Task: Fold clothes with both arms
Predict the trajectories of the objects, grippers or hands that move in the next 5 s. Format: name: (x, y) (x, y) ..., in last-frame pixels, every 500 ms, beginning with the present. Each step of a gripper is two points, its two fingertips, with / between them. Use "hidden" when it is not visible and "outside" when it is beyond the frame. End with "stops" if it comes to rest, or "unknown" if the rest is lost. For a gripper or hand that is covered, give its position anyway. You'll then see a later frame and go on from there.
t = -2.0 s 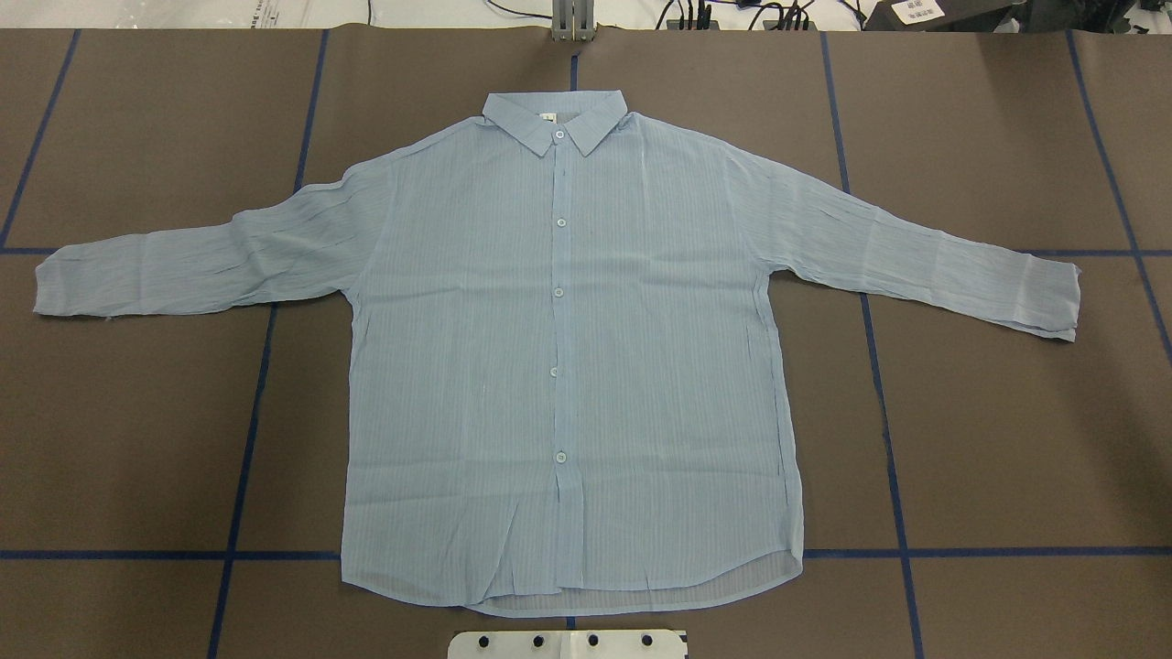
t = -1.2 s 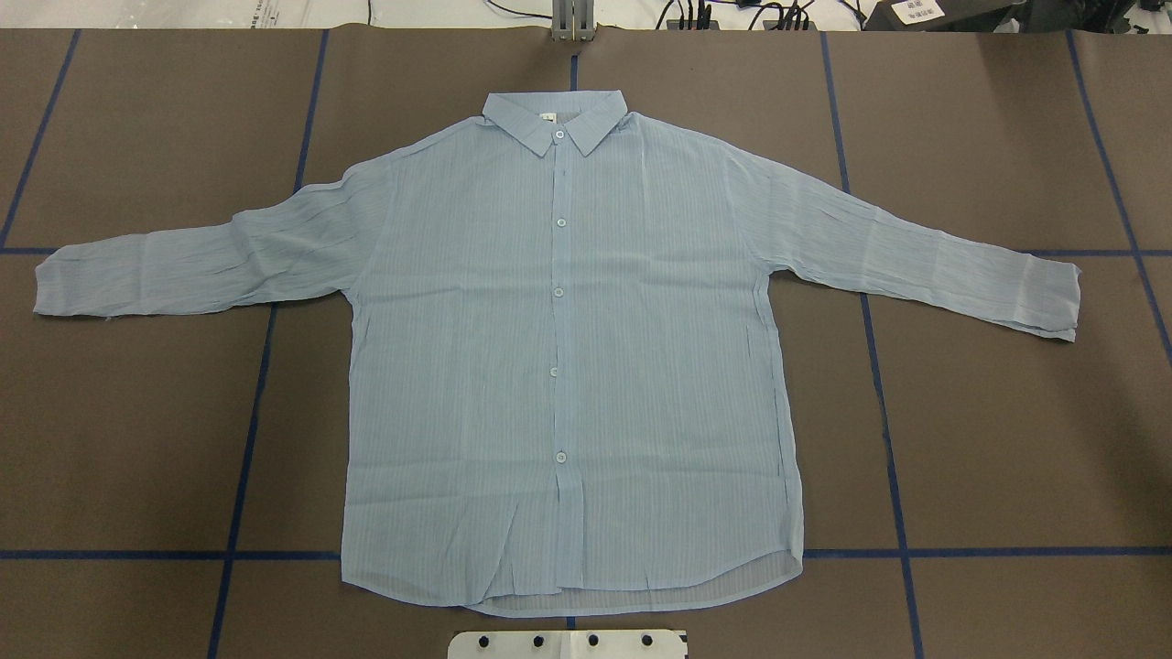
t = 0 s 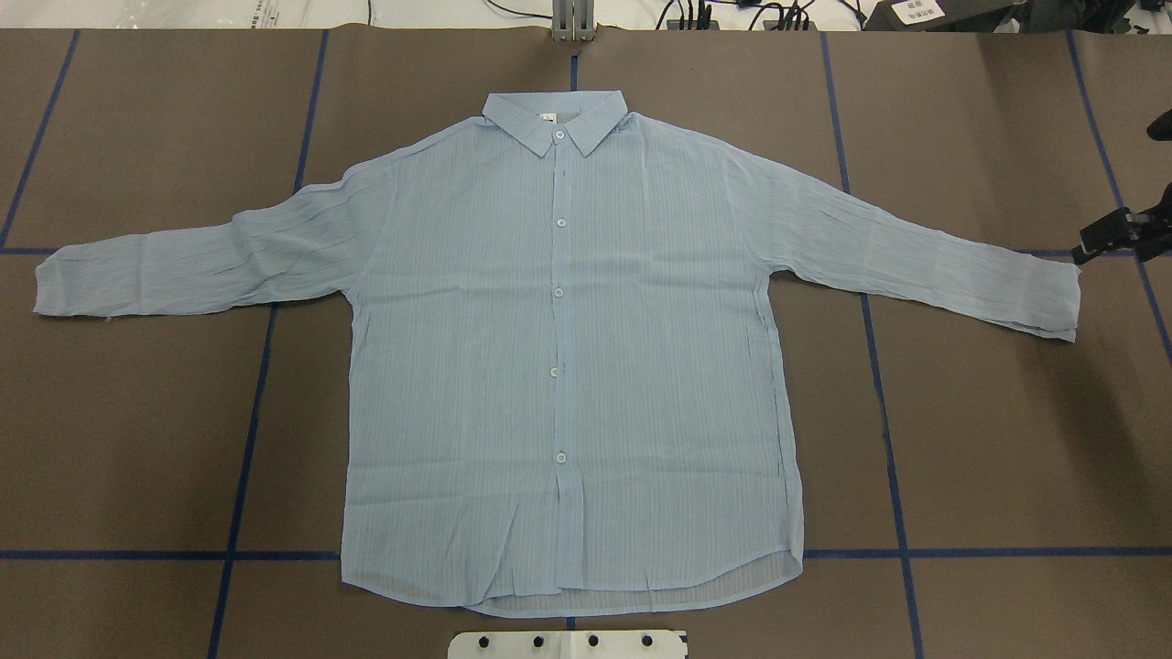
light blue button-up shirt: (564, 344) (564, 344) (564, 344) (564, 344) (564, 344) (564, 344) (562, 344) (557, 344) (541, 347) (531, 349) (527, 350)
robot's right gripper: (1081, 258)/(1140, 254) (1056, 258)/(1108, 258) (1058, 261)/(1106, 263) (1060, 269)/(1106, 272) (1060, 274)/(1102, 276) (1054, 272)/(1082, 273) (1047, 254)/(1048, 254) (964, 239)/(964, 239) (748, 235)/(749, 236) (532, 194)/(533, 194) (451, 197)/(456, 200)

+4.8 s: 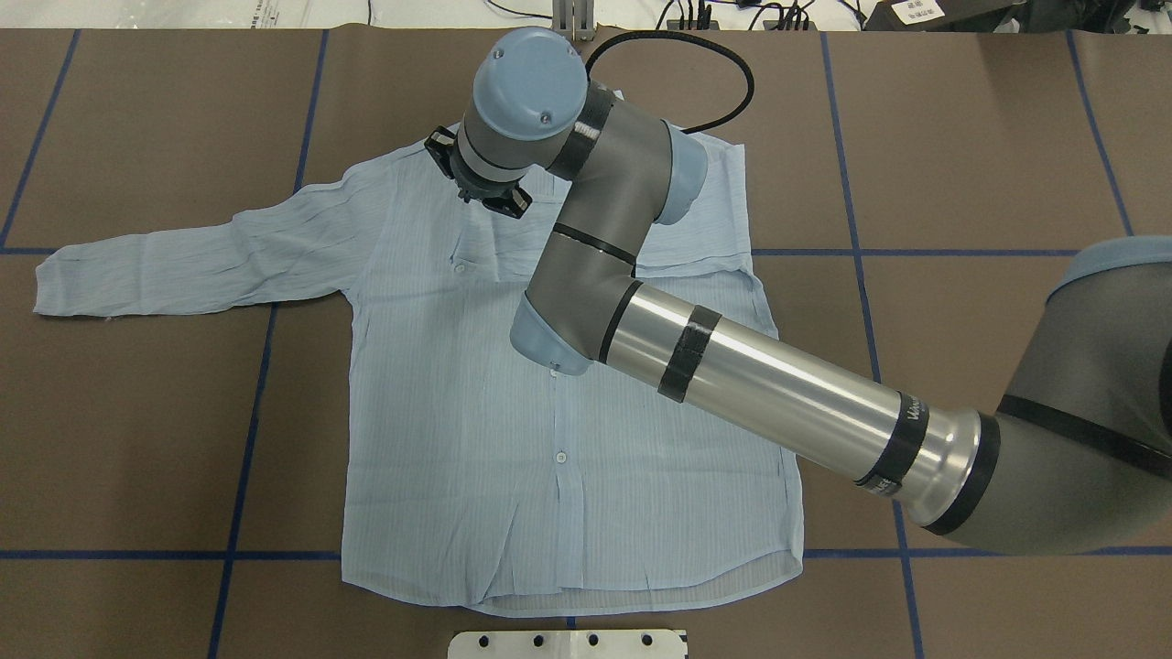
light blue button-up shirt: (527, 350) (527, 350) (527, 350) (527, 350) (527, 350) (527, 350) (527, 350) (531, 350) (546, 353) (560, 356) (564, 358)
robot's left gripper: outside outside outside outside/(41, 258) (14, 263)/(61, 268) (36, 264)/(78, 270) (55, 269)/(73, 269) (104, 239)/(104, 239) (242, 200)/(243, 200) (451, 209)/(452, 209) (611, 215)/(611, 215)
robot's right gripper: (469, 194)/(470, 195) (428, 191)/(460, 216) (426, 176)/(484, 222) (482, 175)/(537, 221) (490, 174)/(545, 220) (492, 175)/(547, 221) (500, 177)/(555, 223) (596, 165)/(648, 213) (785, 147)/(842, 185) (912, 172)/(973, 197) (938, 185)/(999, 208)

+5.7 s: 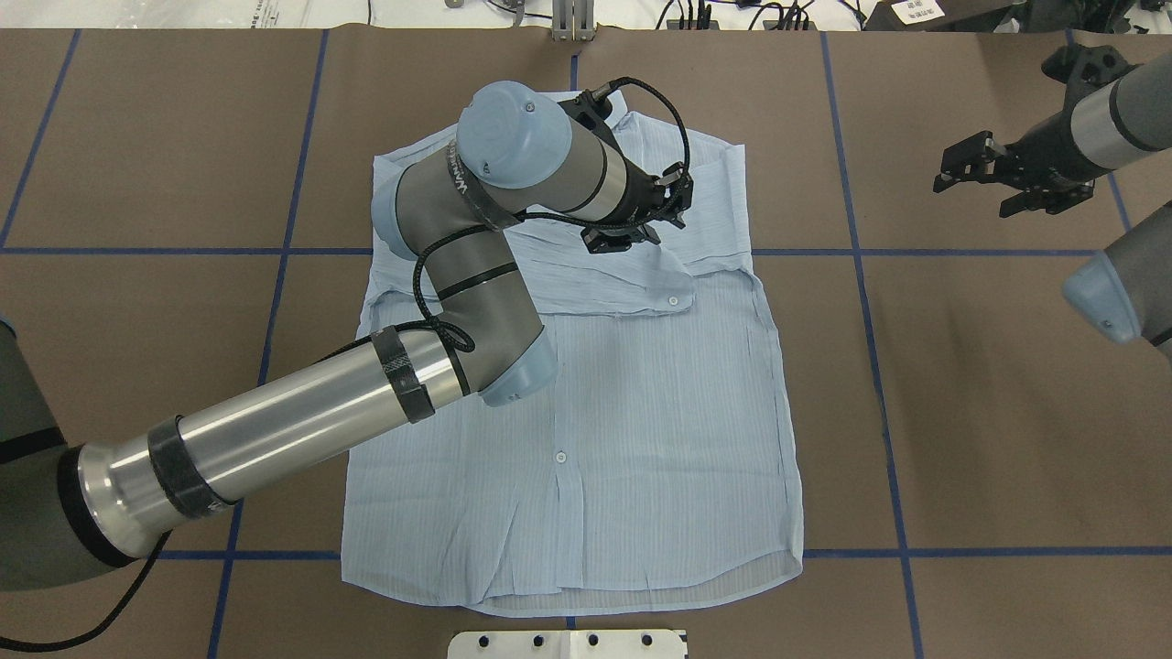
robot's left gripper: (662, 236)/(678, 225) (616, 256)/(666, 223) (522, 293)/(566, 265) (505, 295)/(548, 271) (504, 297)/(547, 273) (502, 297)/(545, 272) (495, 300)/(537, 276) (475, 320)/(525, 293) (425, 445)/(474, 426) (384, 533)/(448, 510) (343, 563)/(407, 536)
robot's right gripper: (937, 187)/(998, 210) (866, 224)/(926, 251) (795, 367)/(856, 398) (786, 488)/(850, 517) (772, 541)/(838, 567) (764, 547)/(821, 570) (788, 542)/(795, 544) (791, 539)/(791, 539) (789, 551)/(789, 551) stops

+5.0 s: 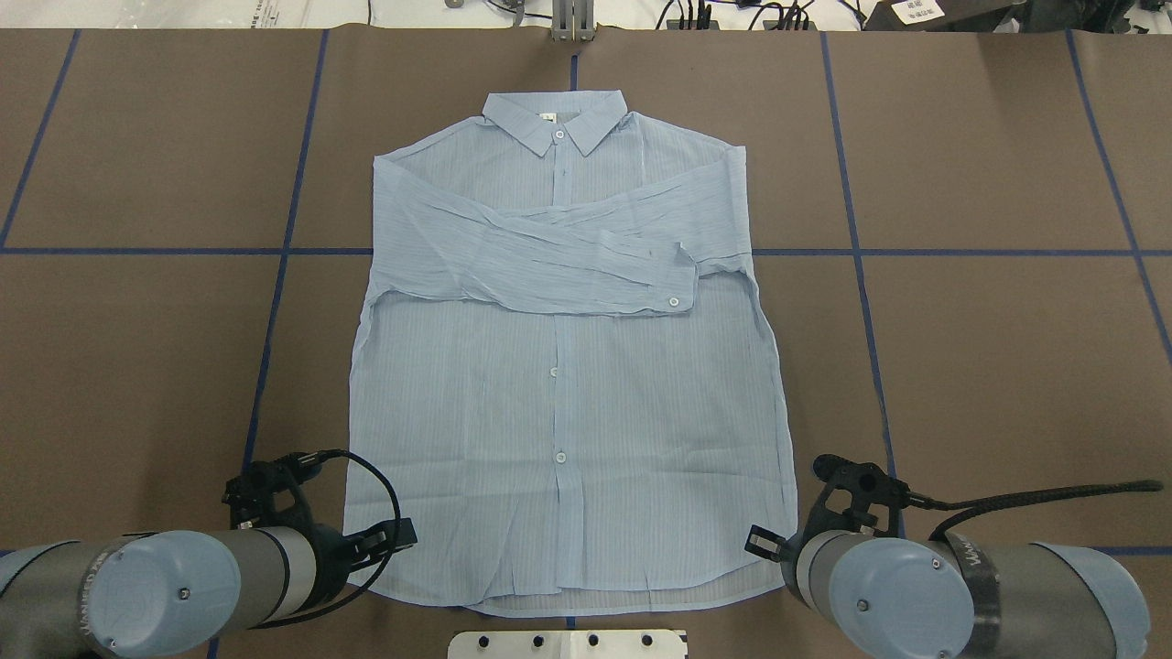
light blue button-up shirt: (569, 361) (569, 361) (569, 361) (569, 361) (569, 367) (571, 371) (569, 340) (565, 286) (564, 262) (562, 253) (560, 246)
robot's left gripper: (342, 564)/(407, 538) (337, 573)/(395, 548) (331, 572)/(385, 549) (356, 566)/(365, 562) (354, 588)/(355, 588) (352, 576)/(352, 576) (374, 419)/(374, 418) (361, 312)/(362, 311) (368, 254)/(368, 254) (363, 215)/(363, 215) (363, 191)/(364, 191)
robot's right gripper: (788, 552)/(788, 553) (786, 553)/(786, 553) (785, 553)/(785, 554) (784, 553)/(784, 553) (787, 551)/(787, 551) (809, 527)/(809, 527) (792, 430)/(792, 430) (772, 325)/(773, 325) (777, 259)/(777, 260) (764, 214)/(765, 214) (752, 187)/(752, 187)

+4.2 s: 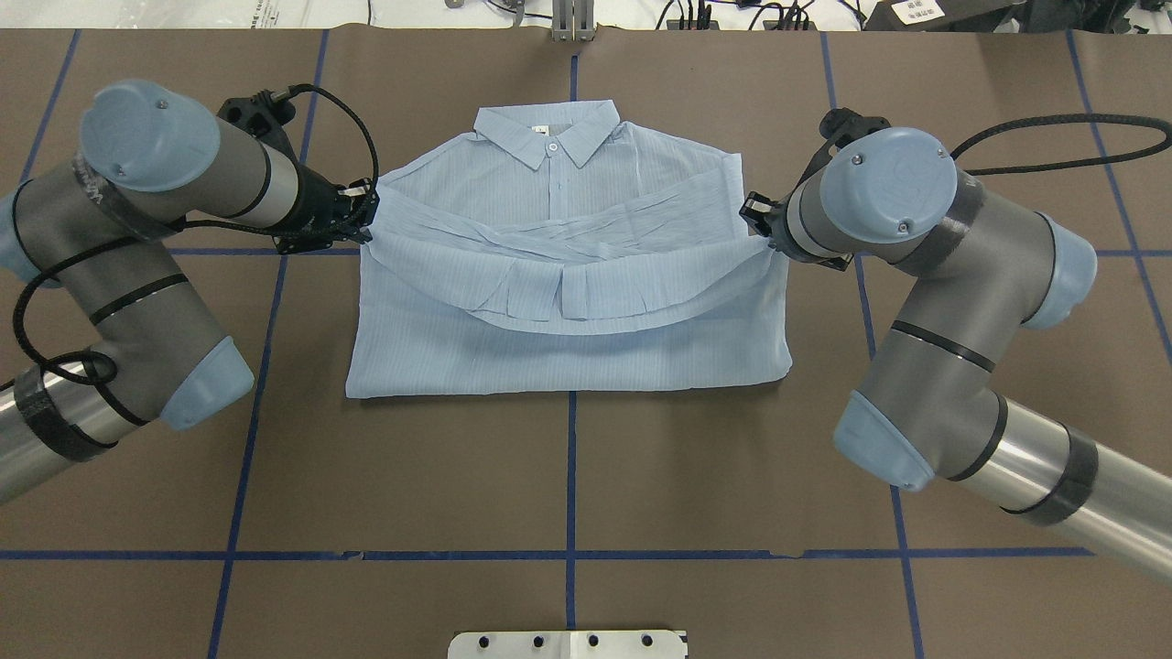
light blue button-up shirt: (564, 258) (561, 250) (559, 243) stops
robot's left gripper: (367, 235)/(367, 235) (363, 203)/(363, 203) (360, 189)/(360, 188) (360, 184)/(360, 184) (364, 179)/(364, 179) (362, 176)/(363, 176) (346, 177)/(365, 169) (335, 178)/(366, 164) stops
robot's right gripper: (776, 241)/(776, 241) (755, 200)/(755, 200) (753, 177)/(754, 177) (755, 167)/(756, 168) (755, 163)/(755, 164) (747, 158)/(748, 159) (730, 144)/(754, 157) (725, 160)/(778, 194) (748, 247)/(800, 284) (739, 277)/(789, 314) (748, 302)/(772, 321)

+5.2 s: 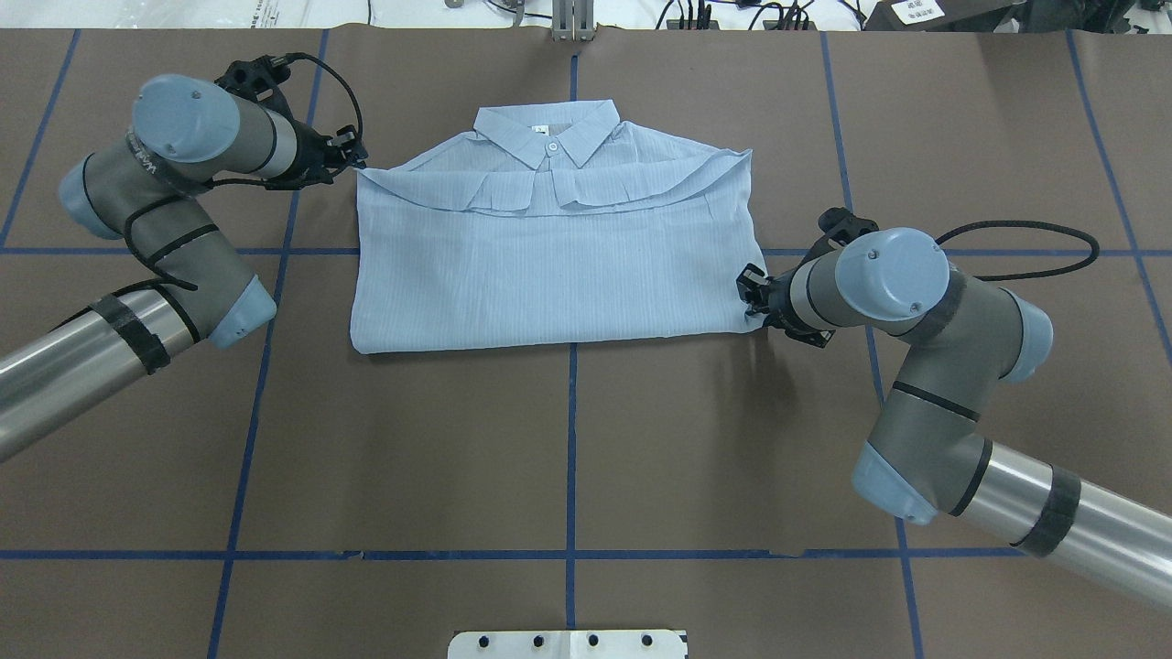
light blue button-up shirt: (559, 234) (587, 259) (623, 297) (660, 374) (689, 456) (689, 456) (689, 456) (670, 439) (629, 403) (588, 367) (566, 348)
robot's left gripper: (334, 177)/(365, 163) (337, 175)/(367, 161) (340, 179)/(371, 164) (352, 228)/(390, 210) (405, 321)/(458, 284) (442, 408)/(489, 370) (454, 424)/(490, 396) (464, 396)/(469, 392) (443, 312)/(443, 311) (448, 178)/(448, 178) (444, 157)/(473, 137)
robot's right gripper: (755, 314)/(763, 320) (782, 340)/(782, 341) (821, 492)/(821, 493) outside outside (769, 557)/(838, 615) (770, 542)/(837, 599) (769, 539)/(836, 596) (765, 533)/(831, 591) (752, 522)/(817, 580) (709, 466)/(769, 523)

